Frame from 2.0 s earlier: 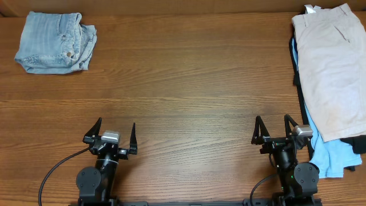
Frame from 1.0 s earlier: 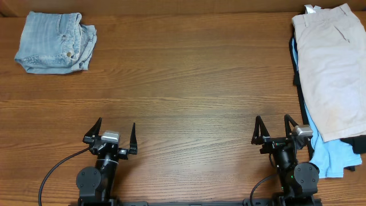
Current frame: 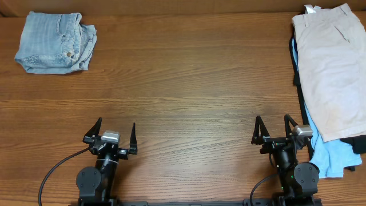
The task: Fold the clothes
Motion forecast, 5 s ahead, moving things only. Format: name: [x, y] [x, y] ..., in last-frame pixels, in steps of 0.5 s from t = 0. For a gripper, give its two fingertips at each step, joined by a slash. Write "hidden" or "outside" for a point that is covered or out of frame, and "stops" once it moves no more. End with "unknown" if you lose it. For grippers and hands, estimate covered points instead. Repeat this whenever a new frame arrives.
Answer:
beige shorts: [333, 72] [333, 72] [333, 72] [333, 72] [333, 72] [333, 72] [333, 72] [333, 72] [333, 72] [335, 71] [318, 76]
robot's left gripper: [102, 118]/[133, 123] [99, 118]/[131, 122] [85, 113]/[122, 116] [79, 92]/[119, 98] [93, 72]/[126, 79] [113, 73]/[139, 79] [115, 61]/[140, 67] [117, 71]/[141, 75] stops
robot's right gripper: [258, 117]/[285, 116] [265, 113]/[294, 109] [280, 113]/[315, 107] [288, 98]/[328, 95] [266, 64]/[300, 65] [269, 64]/[299, 69] [291, 56]/[316, 64] [295, 52]/[314, 58] [308, 61]/[309, 61] [313, 55]/[313, 55] [297, 58]/[297, 58]

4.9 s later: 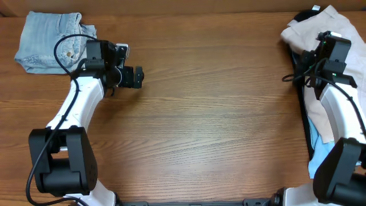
beige shorts: [333, 72] [255, 95] [228, 100] [228, 100] [228, 100] [228, 100] [224, 96] [202, 77] [192, 64] [180, 56] [178, 57]
robot's left gripper: [118, 74]/[143, 75] [104, 56]/[132, 57] [101, 55]/[130, 56] [113, 54]/[141, 57] [153, 73]/[174, 76] [173, 78]/[189, 82] [182, 76]/[182, 76] [176, 27]/[176, 27] [171, 5]/[171, 5] outside outside
robot's right gripper: [307, 58]/[307, 58] [227, 68]/[228, 68] [210, 81]/[232, 80] [247, 59]/[268, 59] [236, 61]/[255, 60] [236, 64]/[255, 63] [239, 69]/[252, 70] [235, 80]/[248, 83] [232, 71]/[244, 72] [210, 81]/[228, 76] [183, 87]/[192, 84]

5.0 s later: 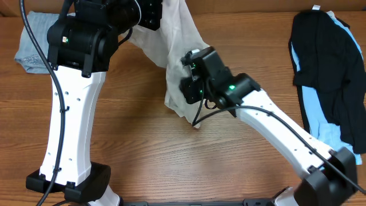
beige shorts: [178, 57] [179, 74] [180, 89] [179, 99] [186, 97] [186, 97] [186, 97] [186, 97] [186, 97] [199, 107] [212, 116]
robot's left gripper: outside [137, 7]/[138, 7] [128, 45]/[128, 46] [142, 55]/[142, 55] [137, 52]/[161, 58] [86, 38]/[119, 37] [91, 39]/[123, 39] [91, 39]/[123, 39] [91, 39]/[123, 39] [91, 39]/[123, 39] [108, 37]/[138, 40]
robot's right gripper: [183, 87]/[192, 84] [223, 83]/[223, 83] [258, 84]/[258, 84] [237, 78]/[237, 78] [262, 68]/[272, 71] [204, 71]/[219, 70] [154, 86]/[168, 82] [140, 98]/[157, 92] [147, 91]/[158, 88] [178, 88]/[179, 88] [234, 93]/[235, 93]

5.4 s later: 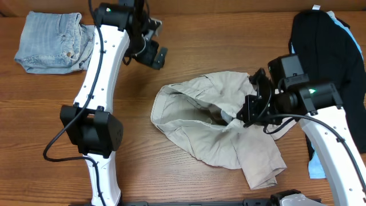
beige shorts: [223, 124] [223, 124] [223, 122] [213, 97] [203, 75] [195, 69] [191, 66] [191, 65] [193, 65] [178, 57] [148, 50]
robot's left gripper: [137, 57]/[163, 65] [152, 76]/[170, 89] [175, 71]/[188, 85] [167, 49]/[167, 49] [165, 14]/[165, 14] [160, 13]/[160, 13] [160, 14]/[160, 14] [158, 16]/[159, 16] [158, 16]/[158, 16] [135, 11]/[136, 11] outside
robot's right gripper: [239, 117]/[239, 117] [238, 116]/[238, 116] [237, 113]/[238, 113] [241, 102]/[241, 102] [239, 85]/[246, 86] [186, 86]/[200, 80] [153, 96]/[169, 88] [147, 98]/[164, 84] [157, 102]/[166, 95] [182, 104]/[185, 102] [227, 80]/[232, 78]

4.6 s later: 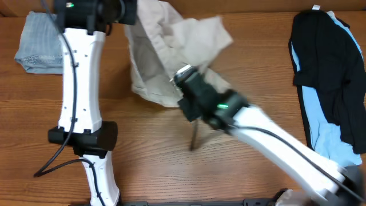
beige shorts: [174, 55] [141, 49] [148, 46] [152, 44] [152, 44] [155, 45] [165, 52] [193, 57] [194, 70] [184, 80] [182, 92]
robot's left gripper: [126, 8]/[127, 8] outside outside outside outside outside outside [117, 8]/[118, 8] [131, 42]/[132, 42] [112, 56]/[123, 56] [109, 56]/[137, 59]
robot's right gripper: [191, 98]/[193, 97] [218, 80]/[227, 77] [167, 69]/[187, 67] [149, 75]/[167, 79] [147, 83]/[167, 90] [160, 94]/[166, 96] [207, 89]/[207, 89] [277, 54]/[277, 54] [245, 61]/[245, 61] [240, 71]/[240, 71] [231, 97]/[235, 98]

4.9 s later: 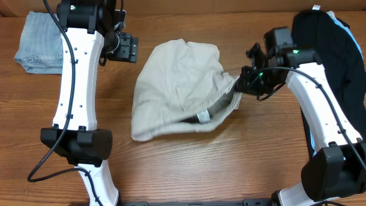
beige shorts: [182, 91] [182, 95] [182, 99] [182, 100] [182, 100] [183, 101] [184, 101] [184, 99] [183, 96] [183, 94] [181, 91]
robot's left gripper: [107, 56]/[134, 58] [116, 58]/[141, 62] [152, 88]/[172, 95] [170, 122]/[182, 127] [170, 124]/[185, 129] [176, 121]/[193, 131] [189, 125]/[202, 144] [175, 116]/[189, 136] [186, 104]/[201, 124] [184, 111]/[198, 131] [174, 107]/[190, 125]
robot's right gripper: [235, 90]/[238, 90] [205, 121]/[212, 121] [232, 90]/[258, 96] [240, 81]/[266, 89] stops

